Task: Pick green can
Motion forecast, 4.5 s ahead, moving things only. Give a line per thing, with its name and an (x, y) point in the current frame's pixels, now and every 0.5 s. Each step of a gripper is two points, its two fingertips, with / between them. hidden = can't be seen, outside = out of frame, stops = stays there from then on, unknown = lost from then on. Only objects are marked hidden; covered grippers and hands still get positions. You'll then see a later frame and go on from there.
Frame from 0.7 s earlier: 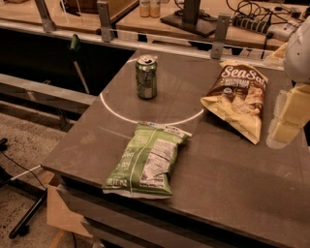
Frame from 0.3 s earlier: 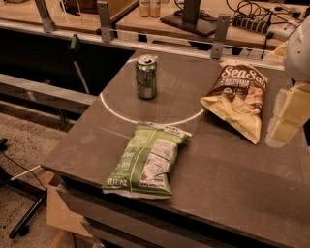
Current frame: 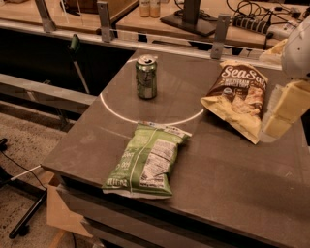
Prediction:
green soda can: (147, 77) (147, 77) (147, 77) (147, 77) (147, 77) (147, 77) (147, 77) (140, 80) (136, 74) (135, 68)
robot gripper: (264, 138)/(261, 58) (243, 125)/(250, 56) (233, 120)/(246, 55) (222, 114)/(239, 52) (193, 101)/(214, 47) (163, 94)/(187, 49) (139, 92)/(164, 56) (128, 85)/(144, 60) (123, 73)/(136, 54) (123, 64)/(134, 47)

